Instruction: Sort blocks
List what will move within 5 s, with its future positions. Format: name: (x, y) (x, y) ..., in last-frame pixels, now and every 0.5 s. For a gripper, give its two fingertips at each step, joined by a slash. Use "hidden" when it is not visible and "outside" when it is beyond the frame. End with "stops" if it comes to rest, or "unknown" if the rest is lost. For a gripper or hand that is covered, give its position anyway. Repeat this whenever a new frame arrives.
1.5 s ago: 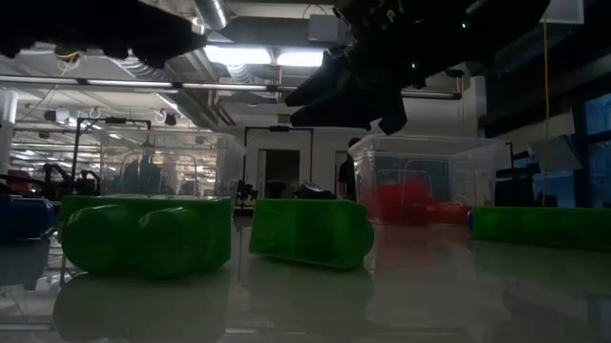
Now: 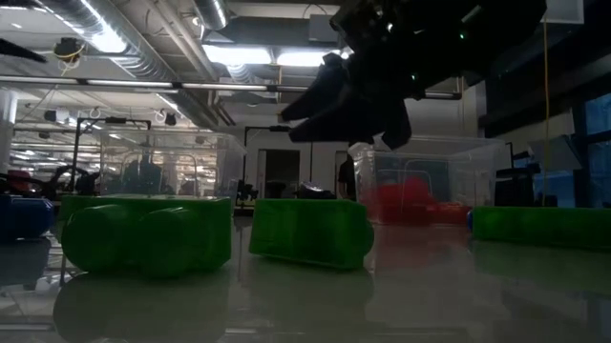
red block: hidden hidden hidden hidden hidden hidden hidden hidden hidden (98, 130) (146, 98)
large blue block: (11, 218) (11, 218) (11, 218) (11, 218) (15, 218) (31, 218) (34, 219) (36, 219) (39, 219) stops
robot's left gripper: outside outside outside outside outside outside (2, 206)/outside outside (28, 213)/outside (167, 114)/(157, 113) (220, 77)/(217, 73)
robot's right gripper: (289, 138)/(281, 117) (292, 143)/(283, 122) (293, 144)/(284, 124) (295, 148)/(285, 126) (296, 150)/(286, 128) (299, 154)/(287, 132) (298, 153)/(288, 133) (298, 153)/(289, 133) (289, 137)/(280, 116) (279, 127)/(274, 109) (263, 87)/(263, 71)

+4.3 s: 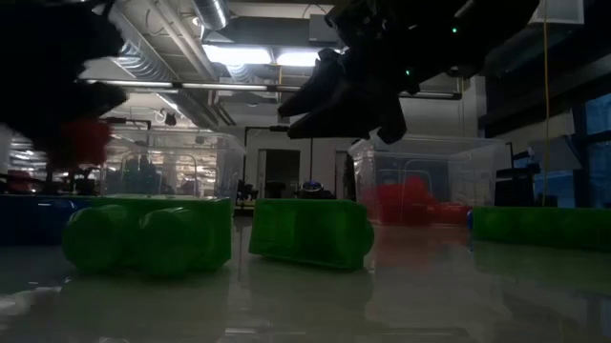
red block: (79, 143) (127, 111) (175, 79) (202, 58) (198, 52) (218, 37) (303, 35) (371, 75) (400, 151) (407, 186) (408, 187)
robot's left gripper: (104, 163)/(84, 164) (210, 93)/(206, 90) (221, 70)/(217, 65) (222, 58)/(216, 54) (221, 50)/(215, 45) (214, 49)/(204, 37) (195, 66)/(186, 56) (195, 69)/(186, 58) (194, 70)/(186, 59) (194, 72)/(185, 62) (195, 68)/(187, 55)
robot's right gripper: (286, 134)/(278, 113) (269, 103)/(266, 85) (243, 41)/(251, 34) (185, 27)/(196, 30) (188, 23)/(194, 25) (198, 10)/(204, 10) (292, 21)/(295, 15) (382, 93)/(383, 86) (388, 123)/(389, 114) (376, 91)/(372, 87) (440, 76)/(414, 91)

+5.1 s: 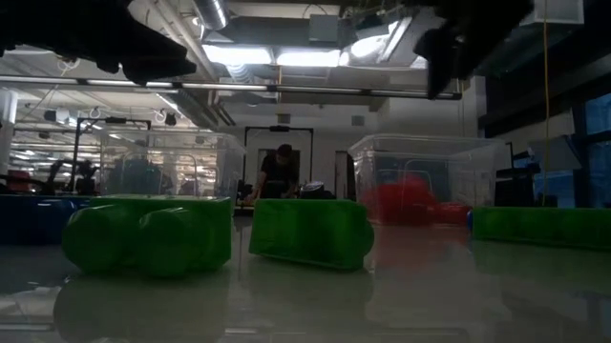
long green block: (548, 227) (548, 222) (548, 218) (541, 225) (517, 212) (475, 161) (493, 47) hidden hidden hidden hidden
robot's right gripper: (464, 81)/(433, 101) (525, 147)/(498, 170) (558, 231)/(529, 229) (544, 260)/(514, 251) (503, 234)/(486, 227) (470, 174)/(453, 171) (491, 49)/(468, 58) outside outside (598, 30)/(562, 45) (434, 113)/(405, 118)

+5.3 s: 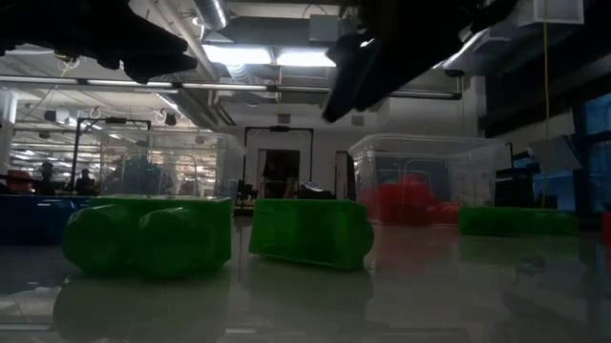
green block: (311, 232) (311, 232) (313, 232) (344, 198) (414, 115) (470, 48) hidden hidden hidden hidden hidden
robot's right gripper: (358, 107)/(326, 121) (336, 158)/(304, 196) (311, 246)/(313, 244) (311, 255)/(308, 243) (363, 174)/(354, 170) (515, 36)/(494, 48) outside outside (548, 54)/(514, 64) (495, 159)/(477, 151) (487, 181)/(472, 173)

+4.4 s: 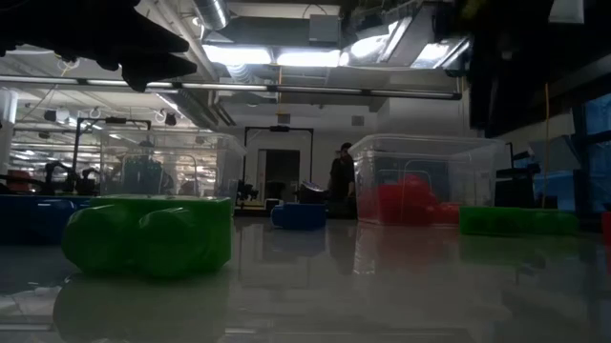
robot's right gripper: (494, 138)/(475, 132) (488, 181)/(472, 173) (484, 182)/(471, 174) (479, 182)/(464, 174) (488, 205)/(475, 191) (499, 244)/(488, 227) (491, 244)/(482, 227) (490, 243)/(481, 231) (485, 237)/(477, 229) (490, 165)/(484, 163) (478, 138)/(477, 138)

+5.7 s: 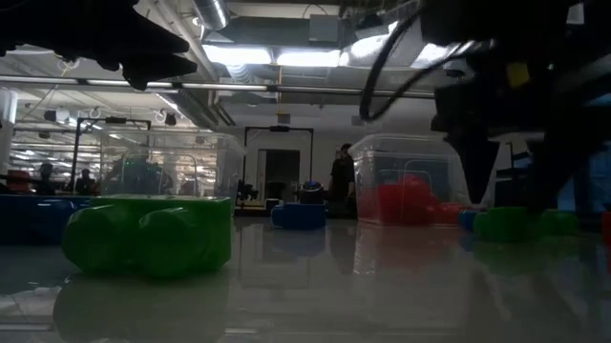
green block: (507, 224) (502, 214) (497, 204) (504, 172) (563, 52) hidden hidden hidden hidden hidden hidden
robot's right gripper: (530, 220)/(475, 205) (516, 245)/(488, 237) (489, 212)/(477, 208) (473, 195)/(473, 195) (510, 69)/(510, 69) outside outside outside (560, 86)/(537, 100) (565, 194)/(532, 185) (560, 238)/(532, 223)

